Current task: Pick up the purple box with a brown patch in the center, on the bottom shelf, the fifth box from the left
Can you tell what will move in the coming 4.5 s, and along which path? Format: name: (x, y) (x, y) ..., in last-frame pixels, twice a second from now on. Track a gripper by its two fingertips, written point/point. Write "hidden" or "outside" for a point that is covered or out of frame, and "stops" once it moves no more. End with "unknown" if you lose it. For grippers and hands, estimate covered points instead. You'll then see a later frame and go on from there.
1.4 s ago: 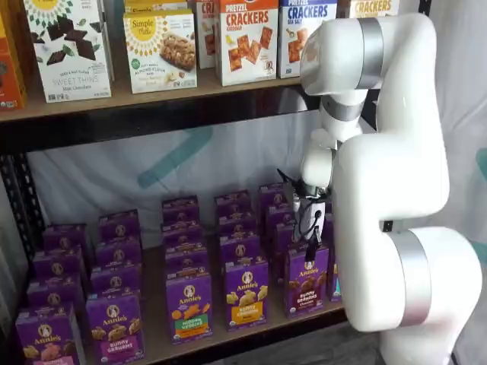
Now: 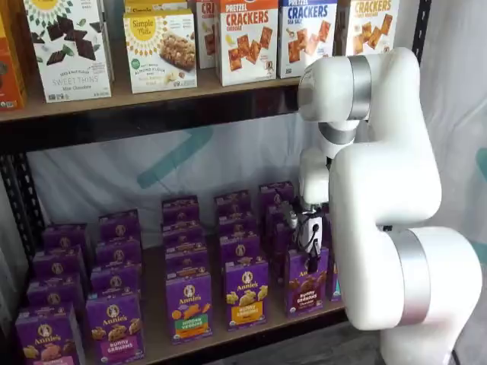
robot gripper: (312, 272)/(305, 258) (311, 274)/(304, 260) (309, 277)/(303, 263) (308, 278)/(303, 267) stops

